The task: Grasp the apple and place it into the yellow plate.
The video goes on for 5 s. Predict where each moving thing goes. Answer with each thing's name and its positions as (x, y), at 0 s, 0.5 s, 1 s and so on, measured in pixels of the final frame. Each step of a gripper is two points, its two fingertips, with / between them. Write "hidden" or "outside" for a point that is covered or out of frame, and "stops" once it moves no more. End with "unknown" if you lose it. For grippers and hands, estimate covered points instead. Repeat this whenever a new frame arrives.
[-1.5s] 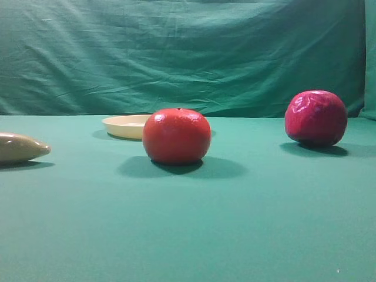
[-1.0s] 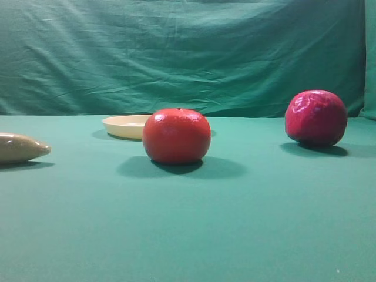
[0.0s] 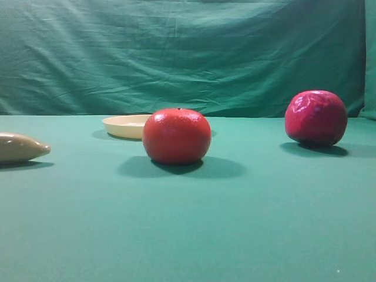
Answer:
dark red apple: (316, 118) (316, 118) (316, 118) (316, 118) (316, 118) (296, 103) (258, 73) (220, 43) (192, 44) (173, 78) (161, 107)
dark robot gripper: outside outside outside outside (302, 59)/(335, 62) (266, 60)/(321, 63) (231, 48)/(281, 51) (195, 35)/(241, 38) (173, 24)/(213, 27) (164, 15)/(196, 17) (156, 6)/(183, 9)

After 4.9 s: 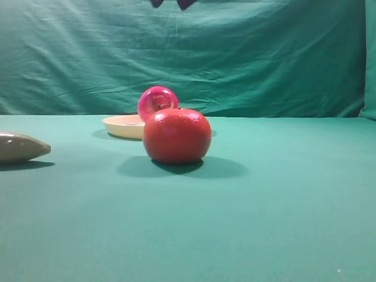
dark red apple: (158, 106) (176, 107) (176, 107) (172, 108) stops

